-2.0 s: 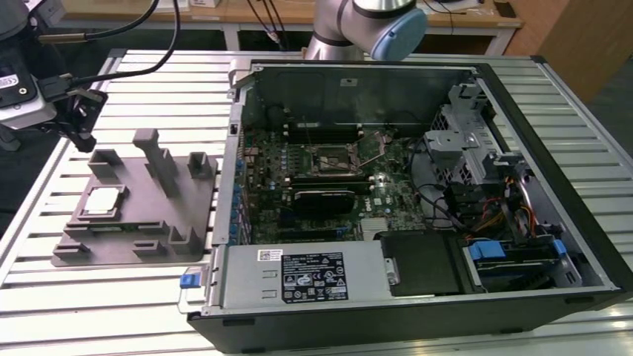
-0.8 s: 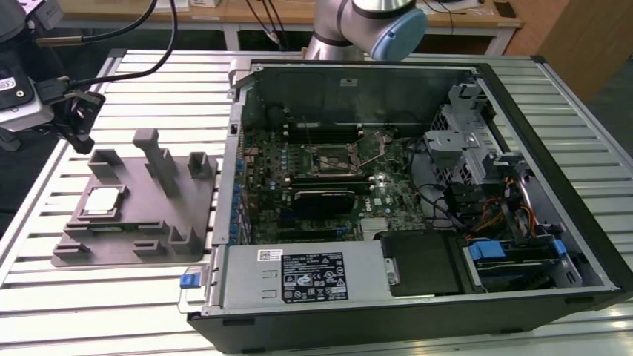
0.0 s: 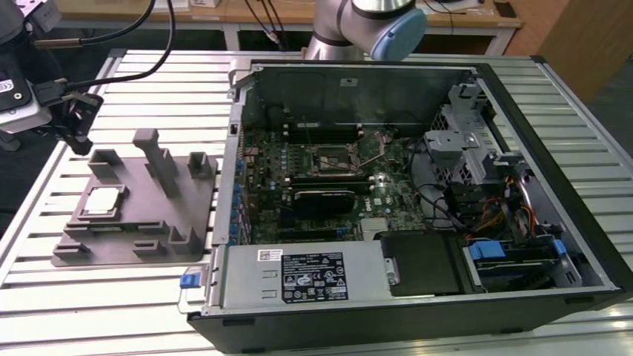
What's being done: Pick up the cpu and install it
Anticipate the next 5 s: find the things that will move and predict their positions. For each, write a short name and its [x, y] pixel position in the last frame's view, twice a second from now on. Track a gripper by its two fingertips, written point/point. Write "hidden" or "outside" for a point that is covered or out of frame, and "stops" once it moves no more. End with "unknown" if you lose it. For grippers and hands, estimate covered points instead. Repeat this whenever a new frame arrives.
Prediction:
gripper: [90, 155]/[90, 155] [89, 156]/[89, 155] [88, 156]/[88, 156] [87, 157]/[87, 157] [86, 158]/[86, 158] [86, 159]/[86, 159] [86, 161]/[86, 161] [87, 164]/[86, 164] [87, 165]/[86, 165] stops

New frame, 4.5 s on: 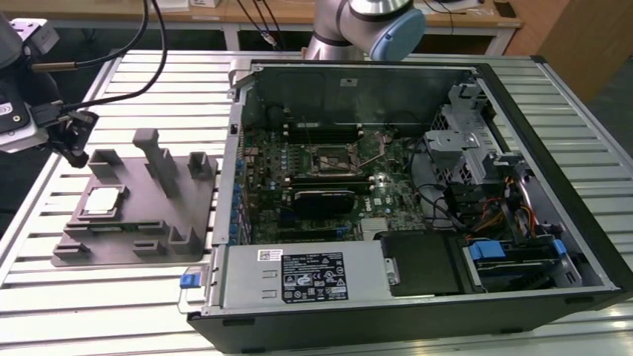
gripper: [87, 167]/[86, 167] [87, 169]/[86, 169] [87, 170]/[87, 170] [87, 171]/[87, 171] [88, 174]/[87, 174] [88, 175]/[87, 175] [88, 176]/[87, 176] [87, 177]/[87, 177] [87, 178]/[87, 178] [89, 180]/[88, 180] [91, 183]/[90, 183]

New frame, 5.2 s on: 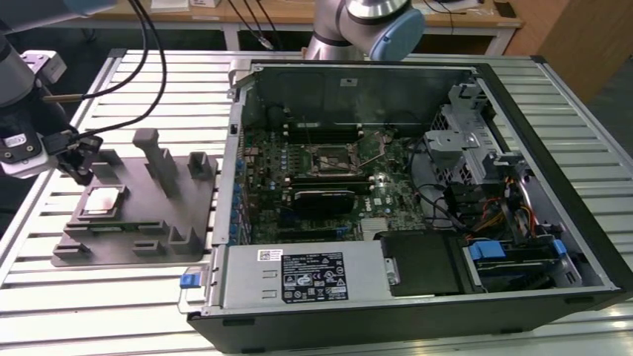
gripper: [91, 184]/[91, 184] [93, 186]/[92, 186] [96, 187]/[95, 187] [98, 189]/[98, 189] [100, 192]/[100, 192] [102, 196]/[102, 196] [104, 198]/[104, 198] [106, 200]/[106, 200] [107, 201]/[106, 201] [108, 201]/[105, 201] [113, 201]/[99, 201]

